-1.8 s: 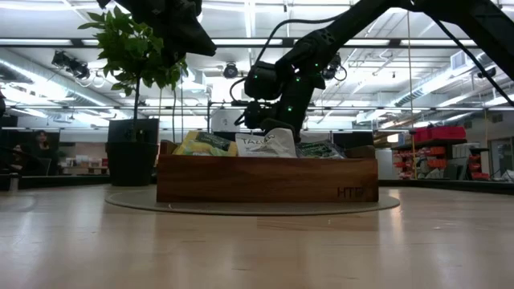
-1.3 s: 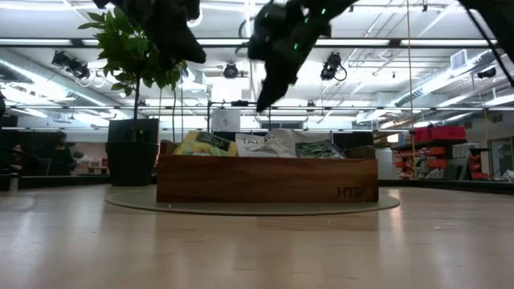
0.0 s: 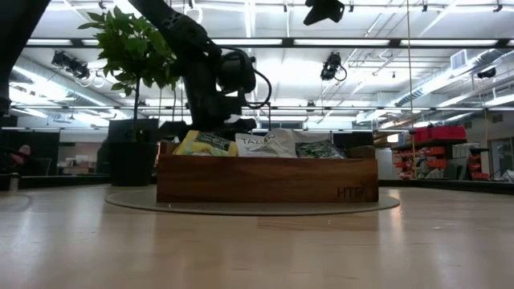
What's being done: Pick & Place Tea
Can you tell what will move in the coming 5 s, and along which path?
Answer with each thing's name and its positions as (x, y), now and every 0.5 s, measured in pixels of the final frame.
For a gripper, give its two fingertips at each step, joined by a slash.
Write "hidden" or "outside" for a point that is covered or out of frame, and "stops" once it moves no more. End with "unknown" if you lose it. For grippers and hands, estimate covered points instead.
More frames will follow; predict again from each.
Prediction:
white and orange Tazo tea packet: hidden hidden hidden hidden hidden hidden hidden hidden hidden (225, 128) (251, 55)
wooden tea box: (267, 177) (267, 177) (269, 177) (272, 177) (258, 176) (258, 176) (258, 176) (258, 176) (255, 176) stops
round grey mat: (253, 200) (253, 200) (254, 200) (259, 201) (251, 197) (251, 197) (251, 197) (251, 197) (245, 197) (241, 197) (240, 197)
robot's left gripper: (234, 171)/(211, 176) (230, 185)/(204, 189) (226, 190)/(207, 192) (216, 191)/(215, 191) (218, 185)/(217, 186) (227, 173)/(218, 177) (228, 181)/(211, 188) (218, 194)/(205, 198) (212, 193)/(211, 193) (218, 149)/(217, 149) (246, 71)/(245, 70)
robot's right gripper: (308, 5)/(306, 23) (306, 4)/(304, 23) (305, 4)/(303, 22) (305, 4)/(303, 22) (304, 4)/(303, 22) (304, 4)/(302, 22) (297, 7)/(295, 25) (296, 7)/(294, 26) (296, 7)/(294, 26) (297, 7)/(293, 25) outside

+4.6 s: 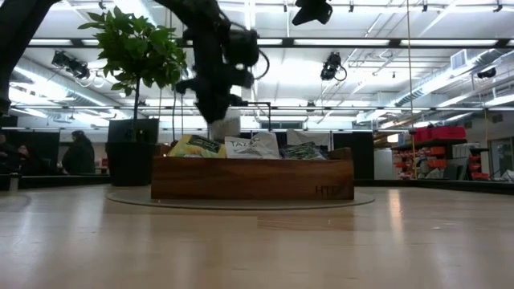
white and orange Tazo tea packet: (225, 128) (257, 37) (262, 16) hidden hidden hidden hidden (283, 2) (290, 5) (290, 5) hidden
robot's left gripper: (219, 138)/(218, 138) (252, 54)/(252, 53) (258, 24)/(258, 22) (265, 16)/(265, 14) outside outside (270, 1)/outside (265, 20)/(262, 13) (261, 5)/outside outside outside
robot's right gripper: (297, 6)/(294, 23) outside outside outside outside outside outside outside outside outside outside

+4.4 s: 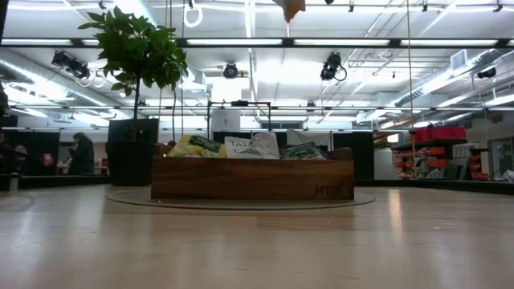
white and orange Tazo tea packet: (290, 5) hidden hidden hidden hidden hidden hidden (272, 7) (262, 25) (258, 32) (256, 25)
robot's left gripper: outside outside outside outside outside outside outside outside (264, 7)/(264, 7) (264, 16)/(264, 16) (260, 11)/(260, 11)
robot's right gripper: outside outside outside outside outside outside outside outside outside outside outside/(268, 12)

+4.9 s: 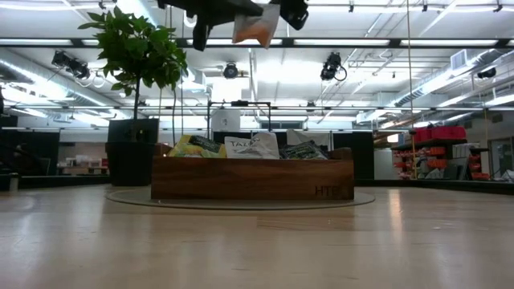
white and orange Tazo tea packet: (256, 25) (254, 25) (252, 26) (253, 28) (262, 33) (249, 65) (246, 108) (248, 132) (250, 135) (252, 133) (251, 124)
robot's left gripper: (261, 12)/(261, 12) (257, 10)/(257, 10) (257, 10)/(257, 10) (256, 10)/(257, 9) (232, 8)/(233, 4) (214, 4)/outside (212, 10)/(213, 6) stops
robot's right gripper: outside/(272, 4) outside/(267, 18) (265, 1)/(261, 12) (266, 7)/(265, 8) (279, 14)/(279, 14) (265, 39)/(265, 39) (261, 86)/(261, 86) (262, 121)/(262, 121) (265, 127)/(265, 127) (264, 136)/(264, 136) (263, 104)/(263, 104)

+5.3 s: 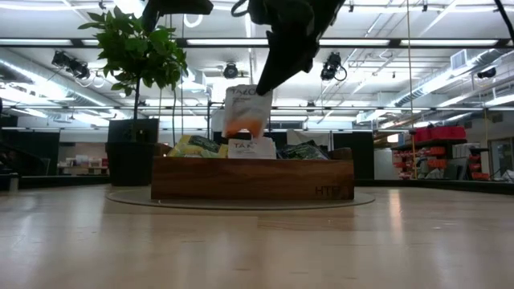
white and orange Tazo tea packet: (247, 112) (251, 91) (253, 101) (255, 111) (256, 119) (256, 126) (254, 138) (259, 145) (263, 143) (260, 143) (257, 140)
robot's right gripper: (260, 93)/(260, 93) (263, 72)/(263, 72) (271, 85)/(271, 85) (269, 97)/(269, 97) (270, 100)/(270, 100) (267, 106)/(267, 106) (267, 118)/(267, 118) (273, 130)/(273, 130) (272, 128)/(272, 128) (271, 127)/(271, 127) (269, 121)/(269, 121)

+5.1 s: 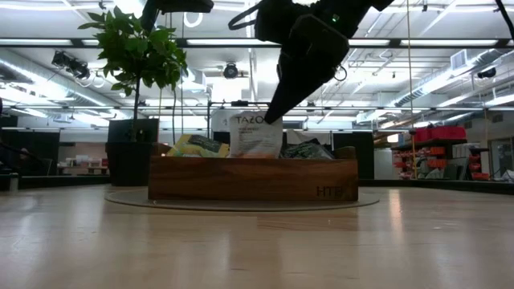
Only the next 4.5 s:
white and orange Tazo tea packet: (256, 140) (256, 150) (256, 153) stops
robot's left gripper: (212, 9)/(213, 5) (212, 9)/(214, 4) (212, 8)/(214, 4) (212, 8)/(214, 4) (212, 8)/(214, 4) (213, 13)/(215, 9) (212, 12)/(214, 9) (214, 7)/(216, 3) outside (227, 15)/(229, 12)
robot's right gripper: (268, 121)/(268, 121) (267, 126)/(267, 126) (267, 134)/(266, 135) (265, 92)/(264, 97) (270, 107)/(272, 111) (261, 144)/(272, 150) (259, 170)/(275, 174) (258, 172)/(277, 177) (259, 158)/(272, 166) (298, 82)/(304, 87)

